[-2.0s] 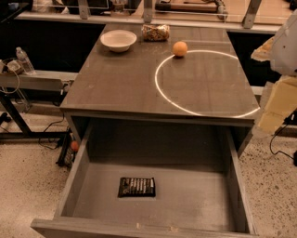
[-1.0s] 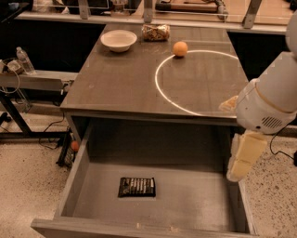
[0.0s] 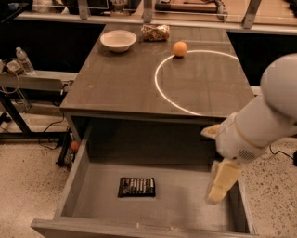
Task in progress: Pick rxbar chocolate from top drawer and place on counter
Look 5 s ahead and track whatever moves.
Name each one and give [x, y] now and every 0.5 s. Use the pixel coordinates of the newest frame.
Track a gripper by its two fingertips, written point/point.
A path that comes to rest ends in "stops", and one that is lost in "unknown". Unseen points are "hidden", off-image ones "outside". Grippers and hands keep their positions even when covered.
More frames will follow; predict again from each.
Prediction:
black rxbar chocolate bar: [137, 187] [137, 187] [137, 187] [137, 187] [137, 187] [137, 187] [137, 187] [140, 185] [143, 182] [146, 180] [154, 178]
robot gripper with yellow fingers: [202, 133]/[211, 201] [180, 149]/[184, 214] [162, 154]/[163, 217] [151, 154]/[151, 216] [148, 152]/[144, 212] [143, 151]/[133, 207] [141, 152]/[128, 205] [141, 158]/[130, 198] [140, 164]/[133, 190] [141, 168]/[136, 185] [147, 167]/[142, 184]

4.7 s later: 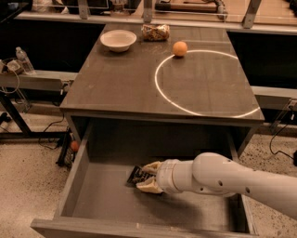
black rxbar chocolate bar: [148, 180] [158, 177] [173, 171] [192, 160] [211, 140] [223, 117] [218, 98] [203, 76] [191, 66] [186, 61] [175, 72]
robot gripper with yellow fingers: [142, 168]/[137, 185] [152, 165]/[147, 182] [166, 159]/[161, 177] [185, 147]/[179, 165] [205, 127]/[198, 144] [217, 104]/[209, 122] [213, 84]/[206, 101] [197, 63]/[191, 81] [185, 53]/[180, 70] [179, 49]/[175, 66] [184, 38]/[173, 75]

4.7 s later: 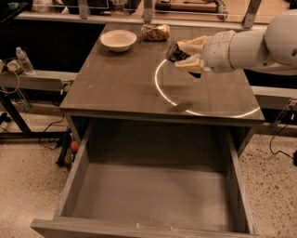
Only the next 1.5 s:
black rxbar chocolate bar: [186, 59] [170, 78] [164, 84] [164, 84]
robot gripper with yellow fingers: [180, 47]/[175, 64] [187, 34]/[173, 80] [213, 19]/[189, 80] [248, 5]/[215, 72]

